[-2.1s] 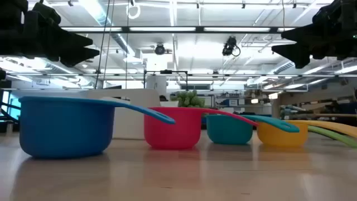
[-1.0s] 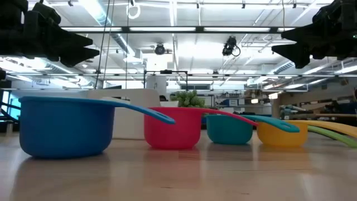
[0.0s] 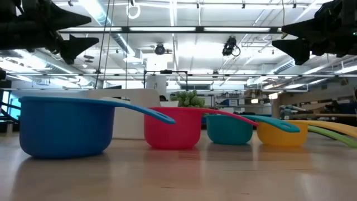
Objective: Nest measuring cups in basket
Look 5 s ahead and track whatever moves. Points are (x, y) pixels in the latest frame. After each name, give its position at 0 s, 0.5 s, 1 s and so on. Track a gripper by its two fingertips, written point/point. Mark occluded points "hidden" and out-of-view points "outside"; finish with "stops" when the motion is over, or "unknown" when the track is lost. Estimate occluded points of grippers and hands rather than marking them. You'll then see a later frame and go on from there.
robot's left gripper: (98, 39)/(91, 20) (98, 42)/(89, 22) (94, 28)/(75, 10) (107, 32)/(92, 14) (120, 35)/(108, 16) (137, 32)/(128, 11) (141, 29)/(129, 4) (126, 31)/(109, 1) (134, 3)/outside (130, 25)/outside (122, 29)/outside
robot's right gripper: (279, 30)/(271, 43) (283, 14)/(273, 32) (281, 16)/(271, 34) (273, 15)/(261, 32) (269, 13)/(256, 29) (272, 2)/(256, 22) outside/(236, 7) outside/(235, 7) outside outside outside/(260, 20)

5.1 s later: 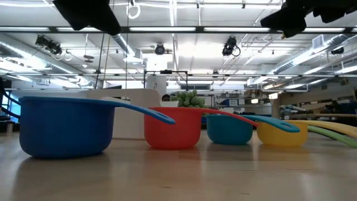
robot's left gripper: (117, 32)/outside (104, 61)/(94, 35) (118, 54)/(114, 19) outside outside outside outside outside outside (6, 104)/outside (51, 69)/(38, 67)
robot's right gripper: (284, 5)/(261, 24) (286, 12)/(262, 29) (280, 21)/(256, 34) (278, 21)/(254, 33) (274, 23)/(252, 35) (274, 22)/(252, 34) (273, 20)/(251, 33) stops

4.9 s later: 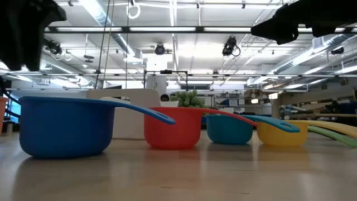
blue measuring cup: (73, 126) (75, 119) (62, 126) (62, 126) (51, 94) (41, 63) (26, 37) (0, 40) (0, 66) (0, 83) (0, 99)
robot's left gripper: (37, 72)/(21, 71) (80, 113)/(68, 110) (83, 96)/(70, 91) (81, 101)/(70, 96) (63, 123)/(52, 124) (51, 100)/(50, 100) outside outside outside outside outside

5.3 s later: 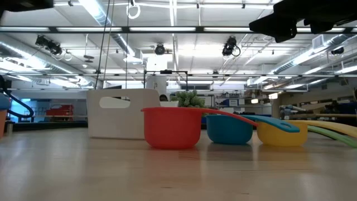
red measuring cup: (177, 127) (177, 127) (177, 127) (177, 127) (147, 63) (62, 32) (3, 37) (0, 69) (0, 93) (0, 109) (0, 109)
robot's left gripper: outside (135, 70)/(128, 66) (178, 98)/(179, 99) (174, 127)/(172, 132) (138, 73)/(137, 73) outside outside outside outside outside outside
robot's right gripper: (271, 12)/(249, 27) (269, 29)/(250, 39) (274, 33)/(258, 40) (277, 29)/(260, 38) (277, 29)/(260, 38) (276, 25)/(260, 36) (277, 22)/(260, 34) (277, 21)/(259, 32) (277, 20)/(259, 32) (277, 19)/(259, 31) (278, 13)/(259, 27)

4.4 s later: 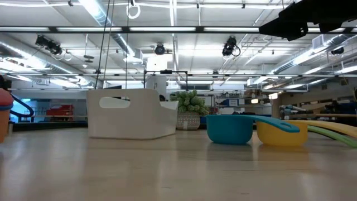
blue measuring cup: (0, 114) (0, 114) (10, 115) (60, 117) (95, 118) (105, 118) (112, 118) stops
red measuring cup: (0, 109) (0, 109) (10, 109) (61, 111) (96, 112) (106, 112) (113, 112) stops
orange measuring cup: (0, 121) (0, 121) (10, 121) (60, 122) (93, 122) (104, 122) (110, 122) stops
robot's left gripper: outside outside outside outside (59, 133)/(47, 134) (75, 120)/(58, 126) (53, 125)/(19, 131) (40, 50)/outside (41, 24)/(7, 10) (39, 30)/(7, 19) (41, 19)/(10, 6)
robot's right gripper: (277, 19)/(259, 31) (276, 15)/(259, 28) (278, 13)/(259, 27) (278, 13)/(259, 27) (270, 34)/(256, 47) (244, 56)/(236, 66) (210, 77)/(214, 84) (199, 89)/(207, 92) (200, 89)/(211, 92) (195, 88)/(205, 94) (193, 73)/(208, 83)

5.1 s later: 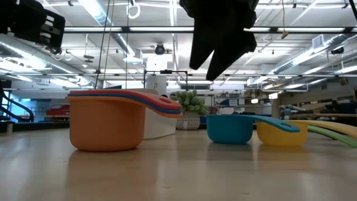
teal measuring cup: (236, 128) (236, 128) (236, 128) (236, 128) (231, 126) (220, 120) (202, 104) (144, 59) (108, 69) (112, 90) (115, 103)
robot's left gripper: (45, 16)/(16, 4) (51, 12)/(28, 2) (43, 11)/outside (21, 58)/outside (18, 80)/outside (34, 95)/outside (50, 107)/(6, 99) (65, 116)/(8, 111) (58, 110)/(4, 102) (53, 104)/outside (52, 109)/outside
robot's right gripper: (193, 69)/(208, 79) (195, 84)/(211, 89) (207, 105)/(219, 105) (224, 128)/(229, 124) (229, 130)/(230, 127) (220, 128)/(220, 128) (191, 96)/(192, 96) (124, 33)/(125, 34) (96, 57)/(97, 58) (97, 61)/(102, 65) (91, 33)/(107, 54)

